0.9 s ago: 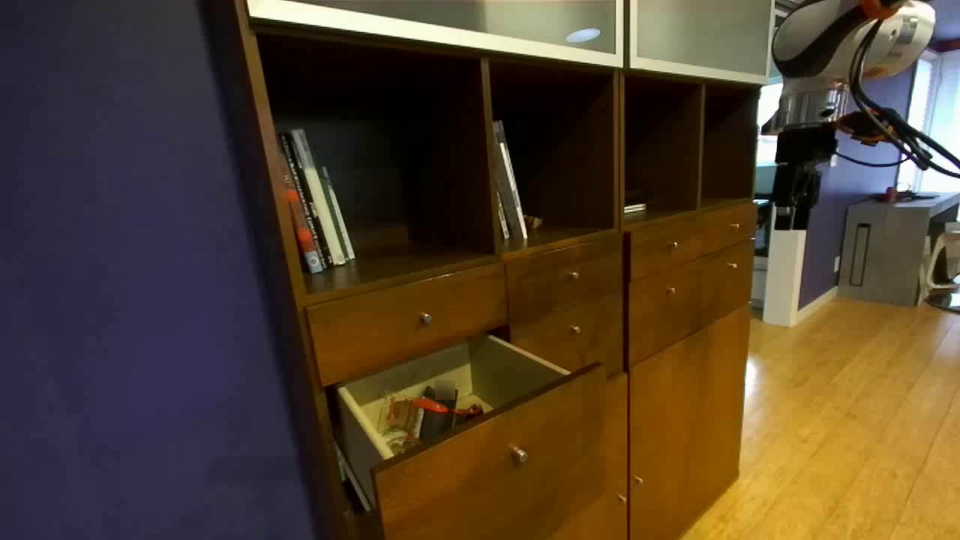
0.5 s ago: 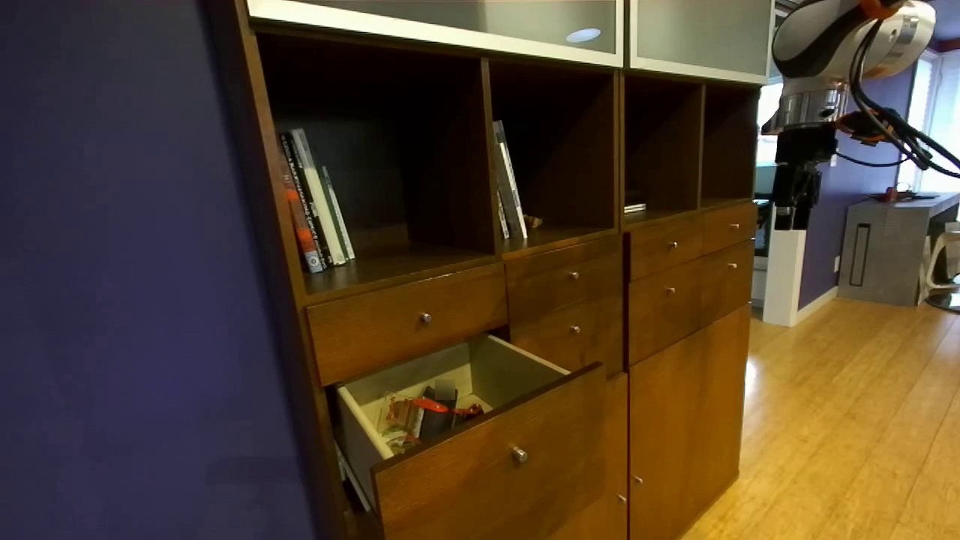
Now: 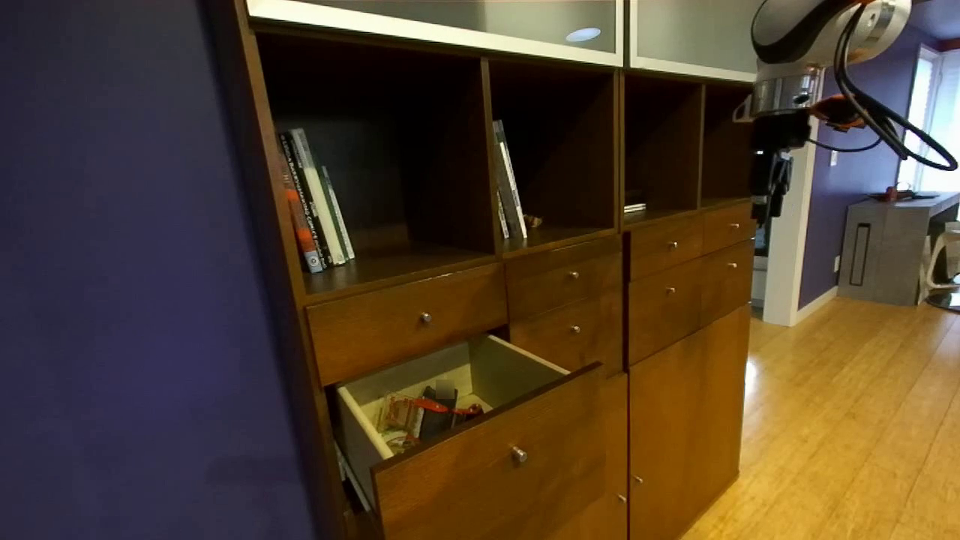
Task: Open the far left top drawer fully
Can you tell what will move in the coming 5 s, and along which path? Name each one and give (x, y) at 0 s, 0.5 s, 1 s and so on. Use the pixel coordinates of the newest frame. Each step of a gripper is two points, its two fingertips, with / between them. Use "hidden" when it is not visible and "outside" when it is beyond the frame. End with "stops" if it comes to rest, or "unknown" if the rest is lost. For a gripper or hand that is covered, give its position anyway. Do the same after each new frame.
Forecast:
gripper: (775, 217)/(762, 220) (715, 180)/(708, 184) (690, 170)/(688, 176) (678, 176)/(673, 182) (623, 228)/(589, 238) (552, 274)/(498, 283) (550, 275)/(497, 285) (519, 283)/(465, 292) (484, 298)/(431, 311) (461, 301)/(410, 314) (447, 310)/(415, 318)

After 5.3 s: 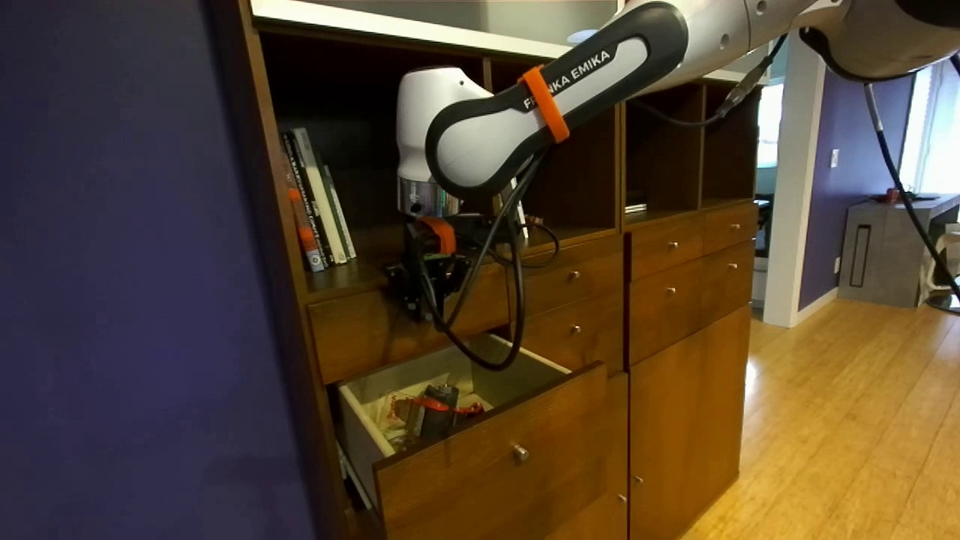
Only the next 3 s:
shallow wooden drawer with metal knob: (410, 320) (410, 320) (410, 320) (425, 330) (451, 347) (464, 356) (465, 357)
gripper: (439, 313)/(418, 318) (439, 313)/(419, 319) (432, 316)/(425, 318) (452, 324)/(445, 327) (497, 347)/(489, 351) (521, 359)/(512, 363) (526, 337)/(491, 348)

